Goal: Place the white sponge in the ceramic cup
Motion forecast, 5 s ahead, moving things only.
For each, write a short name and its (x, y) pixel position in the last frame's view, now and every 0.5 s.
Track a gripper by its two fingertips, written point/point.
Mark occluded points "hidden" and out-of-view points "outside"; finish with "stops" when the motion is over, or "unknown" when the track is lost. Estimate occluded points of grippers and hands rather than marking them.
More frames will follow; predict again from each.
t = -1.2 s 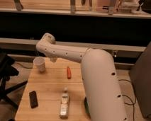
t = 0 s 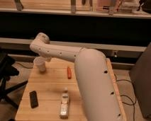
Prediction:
white sponge: (48, 59) (48, 59) (47, 58) (46, 58) (44, 58) (43, 58) (41, 58) (40, 58) (40, 58) (40, 58) hidden
robot's right gripper: (50, 59)/(49, 59) (49, 59)/(48, 58) (49, 58)/(48, 58) (48, 58)/(46, 57) (46, 57)/(44, 57) (45, 57)/(43, 56) (44, 56)/(42, 56) (43, 56)/(41, 56) (43, 56)/(41, 55) (45, 56)/(38, 55) (48, 56)/(35, 55)

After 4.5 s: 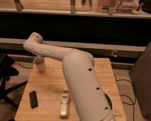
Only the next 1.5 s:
robot's right gripper: (45, 56)/(38, 55) (48, 56)/(35, 55) (47, 57)/(35, 56) (49, 57)/(34, 56)

